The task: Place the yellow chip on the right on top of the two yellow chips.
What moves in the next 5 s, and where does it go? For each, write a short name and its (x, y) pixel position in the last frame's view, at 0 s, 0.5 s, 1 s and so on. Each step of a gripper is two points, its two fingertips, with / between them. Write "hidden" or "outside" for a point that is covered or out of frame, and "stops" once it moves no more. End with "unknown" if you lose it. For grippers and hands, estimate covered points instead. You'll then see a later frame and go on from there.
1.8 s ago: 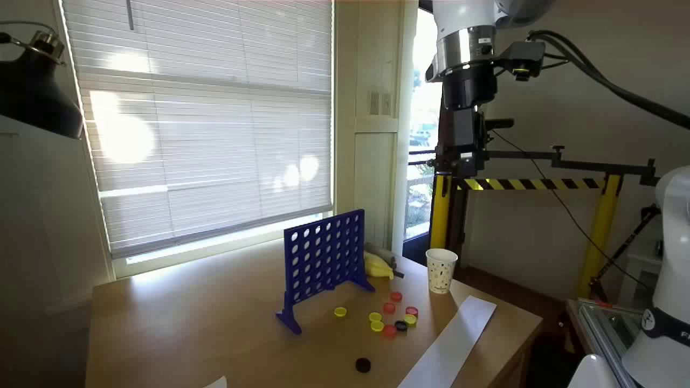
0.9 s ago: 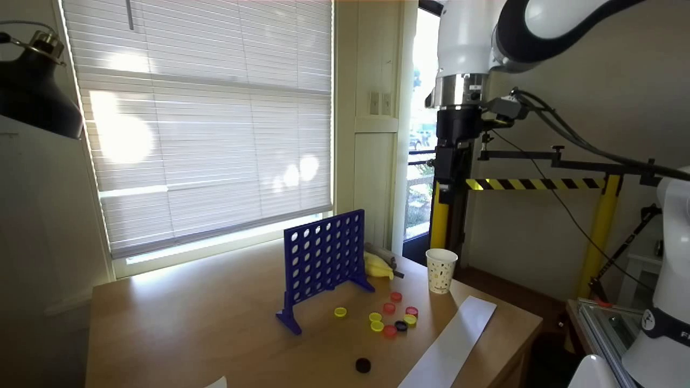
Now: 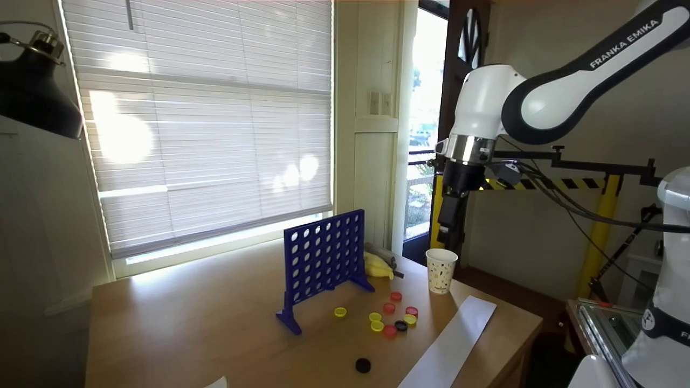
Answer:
gripper: (451, 231)/(441, 241) (453, 239)/(445, 250) (446, 240)/(429, 250) (445, 272)/(422, 280) (441, 289)/(417, 295) (431, 303)/(404, 307) (422, 307)/(394, 310) (420, 314)/(390, 317) (417, 317)/(394, 319) (406, 318)/(394, 319) (404, 318)/(391, 319)

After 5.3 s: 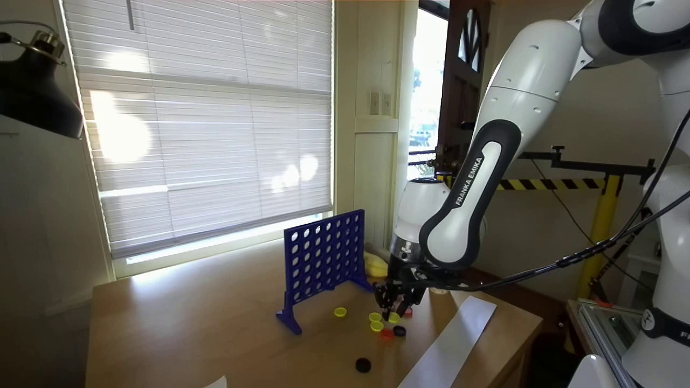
yellow chip: (394, 318) (385, 313) (382, 315) (384, 321) (378, 318) stops
gripper: (398, 316)/(386, 317) (389, 309)/(377, 311) (385, 312)/(374, 315) (388, 318)/(377, 322) (381, 315)/(371, 319) stops

